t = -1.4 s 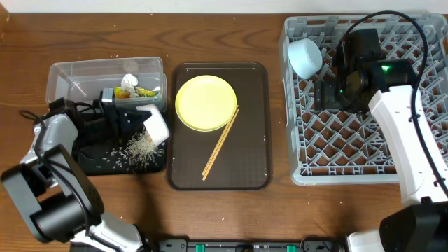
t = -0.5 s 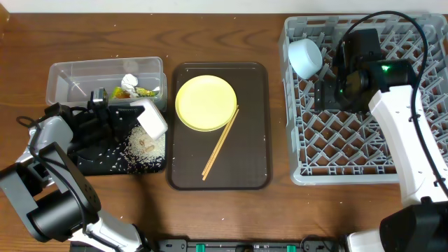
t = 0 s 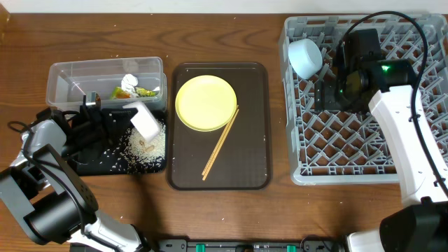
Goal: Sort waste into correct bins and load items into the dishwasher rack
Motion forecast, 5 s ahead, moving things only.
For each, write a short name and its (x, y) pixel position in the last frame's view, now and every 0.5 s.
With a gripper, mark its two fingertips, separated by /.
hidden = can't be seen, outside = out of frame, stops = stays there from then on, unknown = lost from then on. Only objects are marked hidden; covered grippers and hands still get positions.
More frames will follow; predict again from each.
pale pink bowl: (143, 121) (162, 125) (181, 130) (199, 134) (235, 145) (242, 150) (241, 145) (243, 145) (240, 146) (259, 123) (316, 57)
robot's left gripper: (138, 112)/(138, 111) (138, 114)/(138, 113) (148, 113)/(148, 112) (215, 135)/(216, 136) (250, 151)/(251, 152) (243, 149)/(254, 152) (171, 137)/(190, 135) (131, 142)/(152, 133) stops
robot's right gripper: (317, 101)/(348, 102) (317, 102)/(348, 102) (317, 102)/(348, 102) (317, 103)/(348, 103) (317, 104)/(349, 105) (316, 103)/(349, 104) (290, 95)/(321, 92) (254, 120)/(276, 112) (254, 141)/(259, 139) (274, 119)/(274, 119) (354, 51)/(354, 51)

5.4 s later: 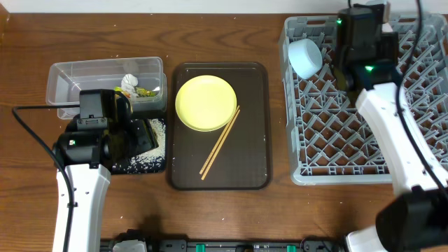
pale pink bowl: (371, 36) (341, 55) (340, 67) hidden (325, 87) stops
wooden chopstick: (221, 144) (221, 144) (221, 144) (221, 144) (221, 144) (221, 144) (221, 144) (224, 146) (237, 146) (250, 146) (253, 146)
wooden chopstick: (220, 140) (220, 140) (220, 140) (220, 140) (220, 140) (220, 140) (220, 140) (222, 142) (231, 143) (240, 144) (242, 144)
robot's left gripper: (132, 145)/(153, 136) (132, 145)/(154, 136) (132, 145)/(154, 135) (132, 145)/(154, 135) (131, 146)/(155, 135) (122, 150)/(146, 139) stops
robot's right gripper: (389, 42)/(389, 42) (364, 58)/(364, 58) (358, 77)/(358, 77) (332, 96)/(343, 94) (291, 83)/(309, 82) (227, 124)/(238, 120) (201, 148)/(209, 146) (205, 162)/(212, 159) (225, 163)/(232, 161) (237, 152)/(245, 149) (255, 135)/(261, 134)

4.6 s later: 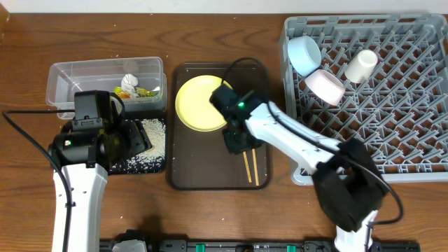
wooden chopstick: (253, 146) (252, 147) (252, 147) (252, 147) (275, 140) (298, 134) (311, 130) hidden hidden hidden hidden
wooden chopstick: (242, 144) (242, 144) (242, 144) (242, 144) (242, 144) (242, 144) (242, 144) (242, 144) (242, 144) (245, 141) (256, 126)
robot's right gripper: (239, 146)/(248, 144) (253, 139)/(259, 137) (250, 150)/(256, 149) (253, 151)/(253, 151) (279, 118)/(279, 118) (313, 122)/(313, 122) (306, 130)/(312, 129) (282, 107)/(292, 106) (241, 140)/(253, 136) (243, 150)/(245, 149) (259, 131)/(259, 131)

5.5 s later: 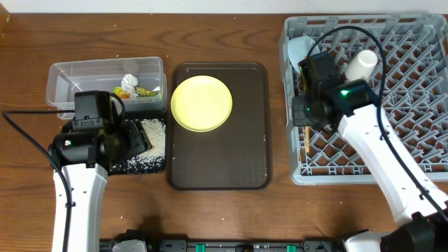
yellow plate: (202, 104) (202, 104) (202, 104) (202, 104) (202, 104) (205, 114) (244, 92) (291, 70) (332, 77) (361, 92) (377, 101)
wooden chopstick: (305, 110) (307, 118) (304, 123) stops
robot's right gripper: (307, 114)/(307, 114) (309, 121)/(309, 121) (301, 120)/(311, 119) (243, 89)/(260, 84) (226, 101)/(240, 100) (234, 109)/(234, 109) (257, 92)/(257, 92) (336, 64)/(336, 64) (369, 65)/(369, 65) (404, 70)/(404, 70) (417, 81)/(417, 81)

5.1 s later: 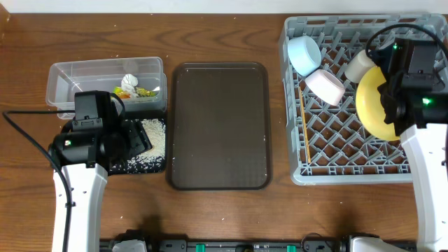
yellow plate: (381, 103) (381, 108) (381, 111) (373, 105) (357, 107) (341, 116) (334, 132) (336, 186) (334, 194) (333, 199) (333, 199)
robot's right gripper: (419, 79)/(419, 79) (418, 86)/(418, 86) (417, 89)/(417, 89) (414, 84)/(414, 84) (383, 85)/(383, 85) (372, 95)/(372, 95) (337, 98)/(337, 98) (305, 108)/(306, 108) (302, 113)/(307, 111) (310, 128)/(321, 126) (346, 144)/(368, 149)

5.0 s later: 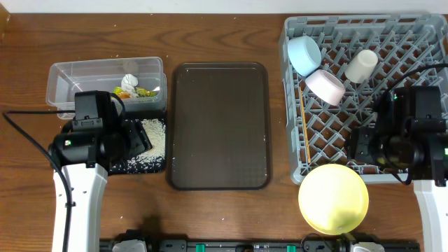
robot's right gripper: (346, 144)/(368, 149) (338, 162)/(361, 173) (335, 175)/(352, 190) (325, 170)/(337, 186) (327, 173)/(338, 189) (334, 182)/(349, 195) (354, 182)/(371, 197) (358, 173)/(386, 187) (354, 183)/(370, 190) (361, 190)/(361, 190) (360, 190)/(360, 190)

